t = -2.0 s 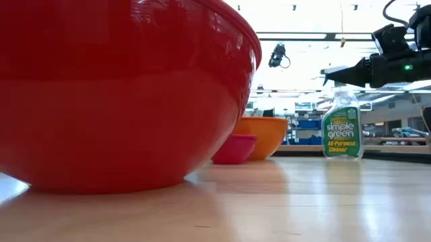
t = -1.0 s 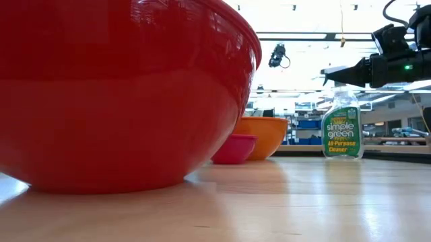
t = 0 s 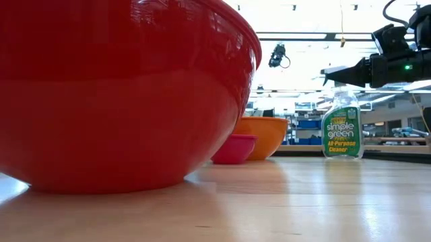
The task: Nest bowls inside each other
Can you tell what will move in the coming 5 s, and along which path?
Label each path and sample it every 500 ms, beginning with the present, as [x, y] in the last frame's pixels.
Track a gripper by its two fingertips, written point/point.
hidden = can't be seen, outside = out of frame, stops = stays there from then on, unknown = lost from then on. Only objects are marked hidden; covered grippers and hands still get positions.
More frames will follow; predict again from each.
black robot gripper: [325, 75]/[325, 77] [325, 75]/[325, 77] [325, 75]/[325, 77] [333, 40]/[332, 52] [335, 16]/[330, 30] [295, 27]/[295, 40] [279, 60]/[285, 68] [292, 82]/[311, 90] [289, 101]/[309, 110] [280, 112]/[298, 121] [274, 128]/[288, 138]

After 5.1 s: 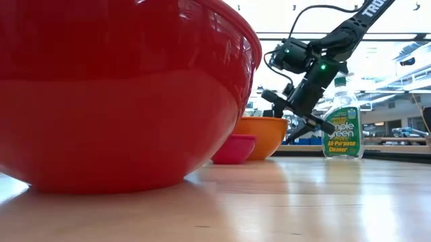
orange bowl: [255, 137] [249, 136] [248, 132] [239, 115] [226, 68] [213, 5] hidden hidden hidden hidden hidden
black robot gripper: [273, 132]/[286, 142] [271, 132]/[278, 140] [271, 133]/[275, 138] [260, 126]/[263, 129] [244, 92]/[247, 95] [228, 42]/[231, 46] [208, 38]/[212, 42] [189, 34]/[193, 38] [183, 43]/[187, 47] [179, 51]/[184, 56] [177, 54]/[187, 61]

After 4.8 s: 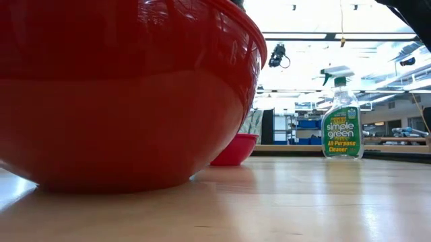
large red bowl: [112, 85] [112, 85] [112, 84] [113, 84] [114, 83] [114, 83] [114, 83] [118, 83] [129, 81] [135, 80] [136, 80]
black robot gripper: [177, 54]/[183, 59] [178, 54]/[193, 64] [179, 52]/[199, 64] [187, 48]/[206, 60] [204, 41]/[218, 50] [226, 32]/[235, 38] [251, 25]/[258, 29] [261, 24]/[268, 28] [253, 28]/[260, 32] [253, 23]/[259, 27] [251, 18]/[258, 22]

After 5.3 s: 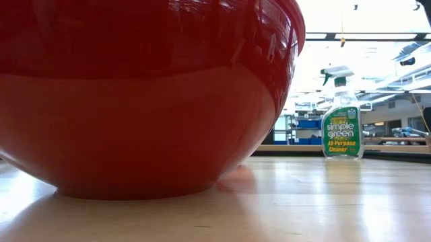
black robot gripper: [249, 16]/[257, 20] [250, 18]/[262, 24] [255, 25]/[270, 32] [260, 33]/[278, 40] [258, 35]/[277, 43] stops

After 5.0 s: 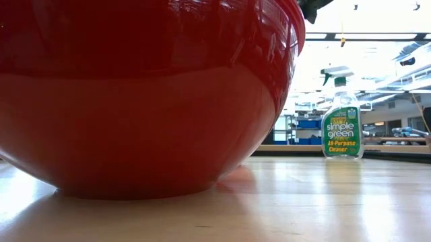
black robot gripper: [257, 36]/[278, 46] [260, 35]/[281, 45] [262, 34]/[284, 44] [264, 33]/[286, 42] [264, 33]/[286, 42] [263, 35]/[285, 44] [246, 80]/[266, 90] [236, 126]/[254, 136] [233, 142]/[243, 148] [240, 111]/[245, 115] [245, 52]/[250, 56]

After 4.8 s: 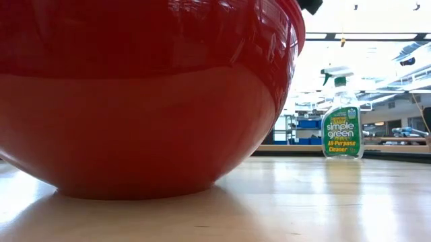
black robot gripper: [249, 80]/[254, 84] [239, 10]/[244, 14] [195, 5]/[201, 9] [177, 17]/[189, 23] [170, 17]/[195, 28] outside [276, 12]/[277, 32] [290, 26]/[291, 44] [313, 50]/[313, 64] [321, 63]/[320, 77] [321, 71]/[321, 82]

